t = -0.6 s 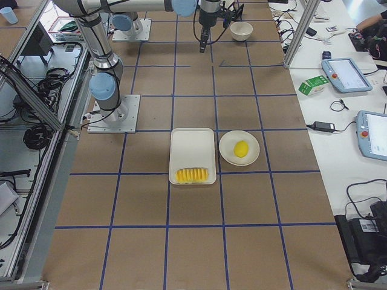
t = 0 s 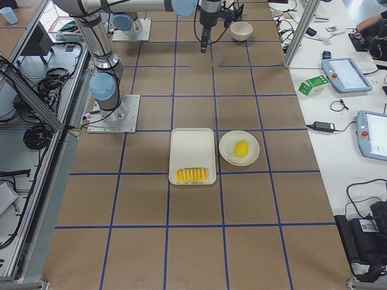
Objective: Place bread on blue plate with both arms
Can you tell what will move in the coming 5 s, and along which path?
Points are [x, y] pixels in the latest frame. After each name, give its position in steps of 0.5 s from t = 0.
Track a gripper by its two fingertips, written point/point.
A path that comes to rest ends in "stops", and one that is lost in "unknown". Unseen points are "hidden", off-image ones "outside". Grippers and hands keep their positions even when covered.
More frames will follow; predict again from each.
yellow ridged bread: [192, 175] [192, 175] [192, 175] [192, 175] [192, 175] [192, 175] [192, 175] [191, 174] [193, 165] [197, 152] [205, 119]
right gripper: [203, 53]/[203, 50] [206, 83]/[206, 79] [208, 112]/[208, 109] [210, 142]/[211, 138] [206, 165]/[206, 158] [201, 186]/[201, 178] [200, 183]/[200, 176] [199, 180]/[199, 173] [202, 170]/[202, 163] [206, 155]/[206, 149] [214, 121]/[214, 115]

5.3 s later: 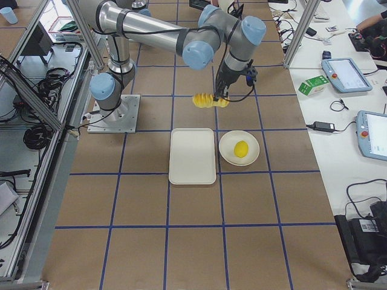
yellow ridged bread: [210, 100] [212, 79] [214, 57] [215, 47] [214, 49] [212, 50] [210, 54] [207, 59] [207, 62] stops
blue plate: hidden hidden hidden [207, 49] [207, 55] [206, 61] [206, 64] stops
right gripper: [218, 101]/[218, 96] [219, 79]/[219, 75] [219, 57]/[219, 54] [218, 47]/[218, 44] [217, 49]/[217, 46] [216, 51]/[216, 48] [214, 55]/[214, 51] [211, 59]/[211, 55] stops
left gripper: outside outside outside [204, 37]/[204, 35] outside outside outside [218, 36]/[218, 33] [217, 36]/[217, 33] [216, 36]/[216, 33] outside

